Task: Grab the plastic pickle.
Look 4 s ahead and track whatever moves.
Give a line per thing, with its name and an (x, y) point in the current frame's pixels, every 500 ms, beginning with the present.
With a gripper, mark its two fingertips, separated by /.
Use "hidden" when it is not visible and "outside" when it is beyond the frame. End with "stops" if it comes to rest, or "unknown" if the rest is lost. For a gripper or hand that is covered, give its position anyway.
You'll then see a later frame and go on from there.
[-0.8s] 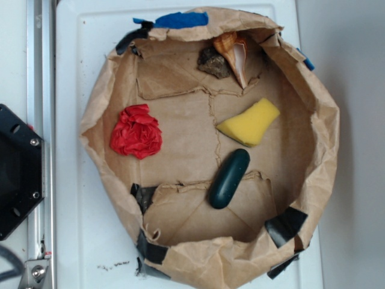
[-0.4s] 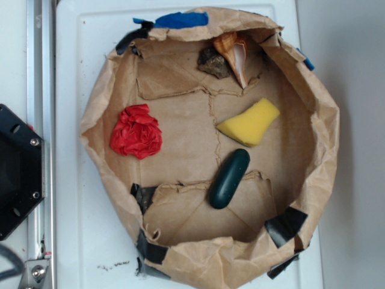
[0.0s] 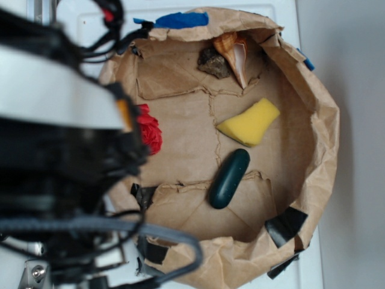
black robot gripper: (84, 166)/(128, 126) (127, 156)/(171, 116) (135, 153)/(179, 114) (171, 151)/(213, 118) (195, 160)/(229, 138) (210, 172)/(236, 161) (215, 176)/(238, 172) (207, 166)/(231, 165) (190, 156)/(216, 160)

